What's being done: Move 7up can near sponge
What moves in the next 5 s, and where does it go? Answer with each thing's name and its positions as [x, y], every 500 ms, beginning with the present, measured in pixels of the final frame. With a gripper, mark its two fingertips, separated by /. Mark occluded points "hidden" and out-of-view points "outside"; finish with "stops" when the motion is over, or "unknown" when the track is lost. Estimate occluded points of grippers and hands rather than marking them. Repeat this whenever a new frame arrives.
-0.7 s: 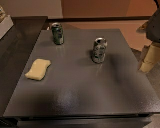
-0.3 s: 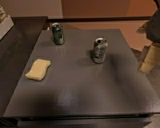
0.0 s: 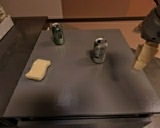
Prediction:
silver 7up can: [100, 50] [100, 50] [100, 50] [100, 50] [100, 50] [99, 50] [94, 49] [83, 51] [70, 56] [60, 59] [56, 59]
robot gripper: [136, 70]/[134, 61] [122, 66]/[122, 57] [111, 61]/[112, 53] [103, 57]/[104, 50] [98, 57]/[99, 48] [95, 52]/[97, 46] [90, 51]/[92, 46] [80, 53]/[82, 47] [66, 58]/[69, 51] [56, 61]/[58, 54] [52, 62]/[55, 55]

